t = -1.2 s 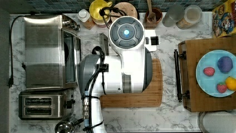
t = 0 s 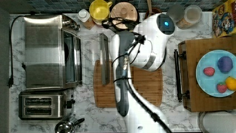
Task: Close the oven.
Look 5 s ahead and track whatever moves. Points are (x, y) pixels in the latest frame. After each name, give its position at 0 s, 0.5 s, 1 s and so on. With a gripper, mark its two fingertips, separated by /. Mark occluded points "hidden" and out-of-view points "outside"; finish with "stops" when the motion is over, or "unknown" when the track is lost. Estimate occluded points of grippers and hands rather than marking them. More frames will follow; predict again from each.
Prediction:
robot gripper: (122, 45)/(122, 48) (121, 51)/(121, 54) (117, 52)/(117, 54) (114, 51)/(114, 53) (114, 55)/(114, 58) (107, 59)/(107, 61) (103, 61)/(103, 64) (102, 61)/(102, 63) (102, 60)/(102, 62) (100, 60)/(100, 62) (98, 60)/(98, 62)

